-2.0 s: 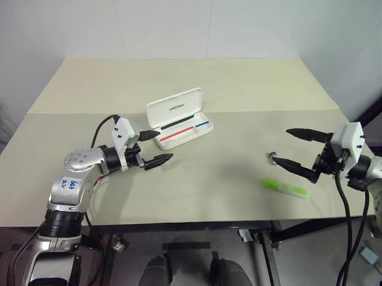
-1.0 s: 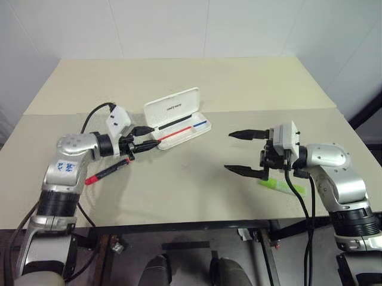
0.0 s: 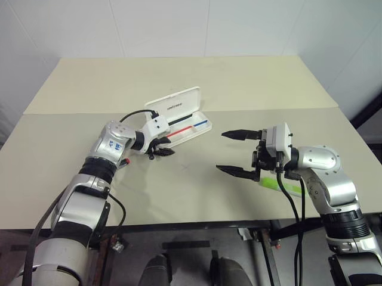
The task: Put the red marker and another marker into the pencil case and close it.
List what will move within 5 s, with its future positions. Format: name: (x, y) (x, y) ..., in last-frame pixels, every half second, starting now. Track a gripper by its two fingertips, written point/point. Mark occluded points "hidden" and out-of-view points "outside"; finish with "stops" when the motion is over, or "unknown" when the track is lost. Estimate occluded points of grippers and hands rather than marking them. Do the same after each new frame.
white pencil case: (178, 119) (180, 120) (193, 131) (196, 150) stops
red and black marker: (107, 172) (107, 172) (107, 172) hidden (107, 172) hidden hidden (101, 175) (101, 175) (104, 173) (150, 163)
left gripper: (171, 142)/(175, 153) (171, 144)/(174, 151) (178, 155)/(181, 160) (179, 175)/(181, 179) (184, 172)/(184, 186) (188, 163)/(190, 179) (131, 167)/(136, 190) (103, 166)/(112, 187) (96, 170)/(102, 184) (100, 173)/(102, 179) (145, 162)/(147, 169)
right gripper: (221, 135)/(215, 166) (227, 134)/(221, 165) (232, 133)/(227, 164) (242, 142)/(237, 173) (245, 142)/(239, 174) (244, 142)/(238, 173) (226, 130)/(223, 166) (215, 132)/(215, 171) (214, 132)/(213, 170) (216, 130)/(214, 169) (225, 134)/(221, 169)

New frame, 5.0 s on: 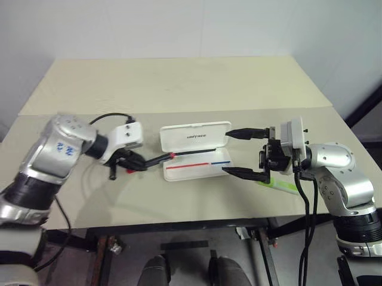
white pencil case: (195, 151) (195, 151) (195, 151) (195, 151) (195, 151) (195, 151) (195, 151) (194, 151) (191, 151) (188, 151) (187, 151)
red and black marker: (150, 163) (187, 159) (196, 156) (196, 155) (196, 155) (196, 155) (196, 155) (196, 156) (193, 156) stops
green highlighter: (279, 185) (279, 185) (279, 185) (279, 185) (279, 185) (279, 185) (279, 185) (269, 182) (226, 168) (181, 168) (177, 173)
left gripper: (145, 162)/(147, 169) (183, 158)/(184, 164) (193, 153)/(194, 161) (195, 151)/(196, 162) (206, 147)/(206, 165) (183, 141)/(180, 171) (166, 145)/(160, 176) (162, 145)/(157, 176) (150, 148)/(147, 178) (141, 155)/(140, 185) (139, 158)/(140, 188)
right gripper: (225, 134)/(221, 169) (237, 138)/(230, 170) (242, 138)/(233, 170) (242, 137)/(232, 168) (248, 141)/(238, 171) (269, 158)/(264, 184) (279, 176)/(277, 196) (269, 177)/(267, 188) (226, 162)/(227, 174) (180, 160)/(182, 174) (176, 166)/(178, 178)

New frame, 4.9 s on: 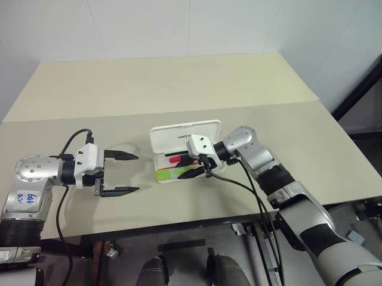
left gripper: (138, 158)/(140, 188) (139, 156)/(141, 186) (141, 156)/(143, 185) (144, 155)/(146, 185) (144, 156)/(145, 180) (144, 157)/(145, 175) (144, 163)/(144, 169) (156, 168)/(157, 172) (163, 168)/(163, 174) (158, 149)/(159, 172) (156, 140)/(158, 169)
right gripper: (175, 166)/(177, 178) (177, 166)/(179, 177) (171, 155)/(176, 175) (176, 151)/(182, 177) (189, 146)/(194, 175) (205, 139)/(207, 171) (217, 138)/(218, 172) (218, 138)/(217, 172) (225, 139)/(222, 170) (257, 137)/(244, 156) (267, 140)/(251, 150)

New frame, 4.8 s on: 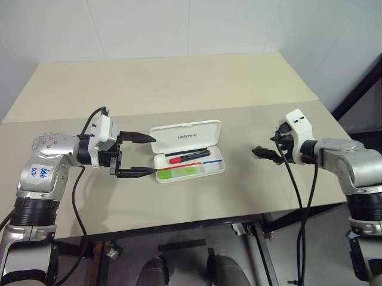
white pencil case: (187, 151) (187, 151) (187, 151) (187, 151) (187, 151) (187, 151) (187, 151) (187, 151) (187, 151) (188, 157) (190, 163)
small grey eraser: (259, 152) (257, 149) (256, 147) (232, 153) (211, 164) stops
left gripper: (156, 141)/(158, 170) (156, 139)/(158, 169) (156, 137)/(158, 168) (155, 141)/(157, 171) (156, 146)/(156, 176) (155, 146)/(156, 177) (150, 142)/(153, 172) (143, 144)/(145, 158) (141, 131)/(141, 133) (158, 132)/(158, 134) (179, 153)/(180, 155)
right gripper: (270, 139)/(251, 150) (263, 142)/(252, 149) (257, 144)/(252, 149) (233, 150)/(231, 156) (211, 160)/(210, 169) (211, 153)/(212, 171) (226, 138)/(224, 163) (241, 126)/(235, 153) (243, 121)/(234, 148) (241, 121)/(232, 148) (241, 122)/(230, 149)

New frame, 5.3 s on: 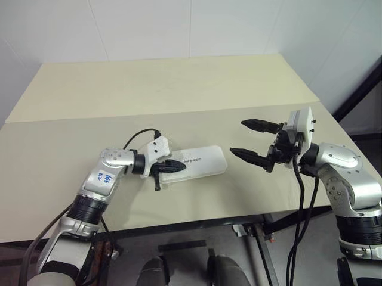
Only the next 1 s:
left gripper: (186, 166)/(186, 168) (176, 158)/(177, 160) (140, 138)/(149, 158)
right gripper: (241, 122)/(229, 149) (241, 125)/(229, 151) (247, 127)/(238, 153)

